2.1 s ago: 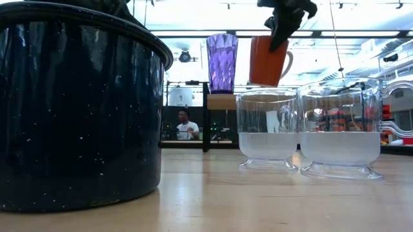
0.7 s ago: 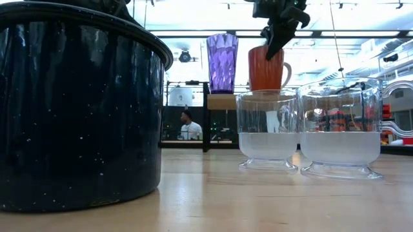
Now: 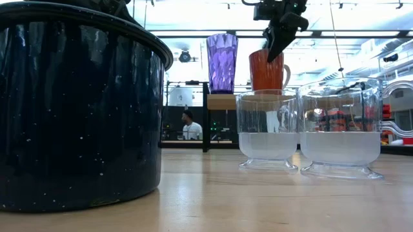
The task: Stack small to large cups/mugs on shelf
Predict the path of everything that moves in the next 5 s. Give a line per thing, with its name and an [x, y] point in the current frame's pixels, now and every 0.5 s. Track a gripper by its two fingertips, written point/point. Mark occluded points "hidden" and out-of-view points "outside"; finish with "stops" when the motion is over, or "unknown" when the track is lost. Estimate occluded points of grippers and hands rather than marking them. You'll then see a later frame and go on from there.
red ceramic mug: [267, 72] [267, 72] [267, 72] [267, 72] [266, 72] [263, 72] [261, 72] stops
robot's right gripper: [270, 62]/[267, 62] [269, 54]/[266, 55] [288, 50]/[289, 51] [295, 70]/[299, 72] [292, 85]/[295, 88] [283, 86]/[286, 88] [285, 87]/[285, 88] [278, 86]/[278, 86] [272, 51]/[272, 52] [256, 49]/[254, 52] [256, 61]/[255, 64]

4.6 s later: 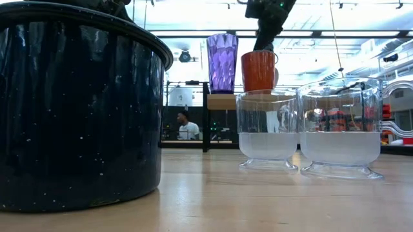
robot's left gripper: [153, 47]/[153, 42] [153, 47]/[153, 42] [149, 43]/[148, 38] stops
robot's right gripper: [255, 53]/[254, 56] [257, 61]/[256, 64] [260, 62]/[259, 65] [260, 62]/[258, 65] [254, 59]/[252, 62] [252, 56]/[249, 60] [252, 56]/[249, 60] [250, 55]/[248, 59] [249, 54]/[246, 58] [247, 54]/[245, 57] [245, 53]/[243, 56]

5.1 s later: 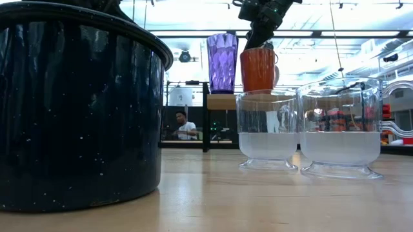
dark blue enamel mug: [75, 108] [75, 108] [75, 108] [75, 108] [75, 108] [75, 108] [75, 108] [75, 108] [75, 108] [81, 110] [102, 113]
robot's left gripper: [148, 41]/[147, 36] [148, 41]/[147, 36] [148, 41]/[147, 36] [148, 37]/[147, 31] [148, 39]/[147, 33] [138, 36]/[136, 28] [104, 41]/[99, 29] [2, 51]/outside outside outside [42, 128]/[28, 123]
robot's right gripper: [245, 53]/[243, 56] [245, 53]/[242, 56] [257, 38]/[255, 41] [268, 14]/[265, 22] outside/[243, 6] outside [262, 14]/[254, 24] [270, 14]/[261, 22] [270, 9]/[262, 16] [273, 3]/[265, 11] [273, 4]/[265, 12]

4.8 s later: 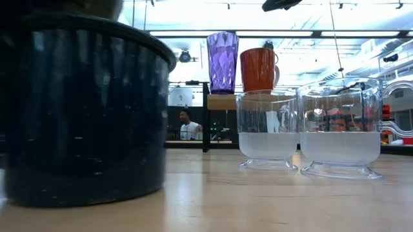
dark blue enamel mug: [86, 111] [125, 115] [164, 120] [203, 124] [207, 127] [209, 130] [209, 130] [210, 130] [210, 130] [219, 130] [225, 131]
robot's left gripper: [21, 128]/outside [91, 126]/[89, 124] [139, 123]/[140, 124] [157, 122]/[159, 125] [168, 124]/[170, 126] [171, 119]/[175, 126] [187, 114]/[193, 120] [183, 104]/[186, 110] [167, 138]/[167, 142] [182, 149]/[184, 150] [191, 142]/[192, 143]
robot's right gripper: [273, 3]/[265, 11] [276, 7]/[267, 14] [278, 9]/[269, 16] [278, 9]/[269, 17] [278, 9]/[269, 17] [279, 10]/[270, 18] stops

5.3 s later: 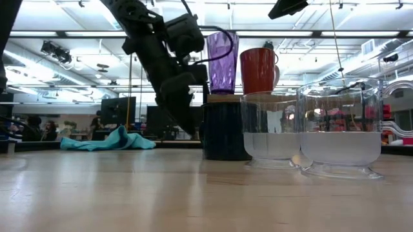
robot's left gripper: [194, 134]/[195, 134] [215, 122]/[216, 121] [218, 92]/[218, 92] [187, 109]/[187, 108] [199, 120]/[200, 120] [206, 117]/[207, 117] [207, 117]/[207, 117] [203, 123]/[204, 123] [196, 123]/[196, 123] [202, 121]/[203, 120] [198, 123]/[198, 122]
robot's right gripper: [280, 10]/[271, 18] [280, 10]/[271, 18] [268, 50]/[262, 54] [268, 95]/[266, 96] [258, 116]/[257, 116] [259, 117]/[257, 117] [260, 114]/[258, 115] [264, 115]/[263, 117] [258, 109]/[257, 110] stops

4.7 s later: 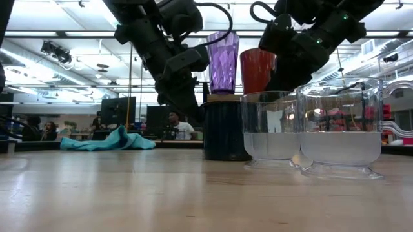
dark blue enamel mug: [229, 131] [229, 130] [229, 129] [227, 130] [225, 130] [223, 130] [220, 130] [224, 123] [229, 116] [234, 109] [269, 89]
robot's left gripper: [201, 122]/[202, 121] [200, 121]/[201, 120] [201, 121]/[202, 121] [201, 122]/[201, 122] [188, 126]/[188, 126] [186, 103]/[186, 103] [176, 110]/[176, 109] [182, 114]/[182, 113] [187, 112]/[187, 111] [175, 91]/[175, 91] [181, 71]/[181, 71]
robot's right gripper: [259, 103]/[257, 105] [259, 111]/[258, 111] [259, 109]/[258, 111] [263, 105]/[261, 107] [262, 112]/[257, 112] [256, 108]/[248, 109] [253, 118]/[246, 117] [249, 130]/[242, 128] [247, 133]/[243, 131] [260, 116]/[258, 116] [297, 96]/[295, 96]

